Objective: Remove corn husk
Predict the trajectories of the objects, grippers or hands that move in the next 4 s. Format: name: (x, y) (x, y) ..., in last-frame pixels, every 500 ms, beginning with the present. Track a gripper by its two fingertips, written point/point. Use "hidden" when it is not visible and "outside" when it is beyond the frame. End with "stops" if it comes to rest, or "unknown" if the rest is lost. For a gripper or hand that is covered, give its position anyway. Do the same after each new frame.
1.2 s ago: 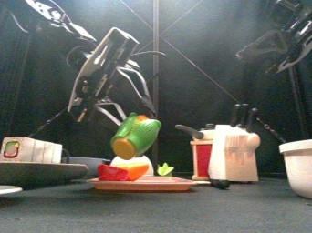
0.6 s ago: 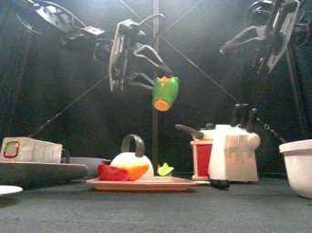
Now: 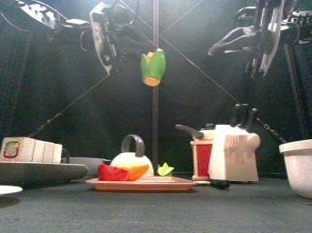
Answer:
toy corn with green husk: (153, 67) (145, 51) (188, 94) (231, 138) (274, 181) (274, 181) (274, 181) (270, 181) (259, 173)
left gripper: (158, 49)/(146, 58) (146, 34)/(136, 50) (147, 40)/(140, 58) (148, 47)/(144, 67) (148, 53)/(148, 76) (146, 58)/(146, 80) (145, 61)/(144, 83) stops
right gripper: (211, 54)/(209, 51) (196, 48)/(194, 44) (204, 60)/(204, 57) (212, 73)/(214, 71) (220, 86)/(224, 84) (246, 140)/(276, 133) (255, 167)/(303, 167) (252, 173)/(298, 182) (246, 163)/(286, 174)

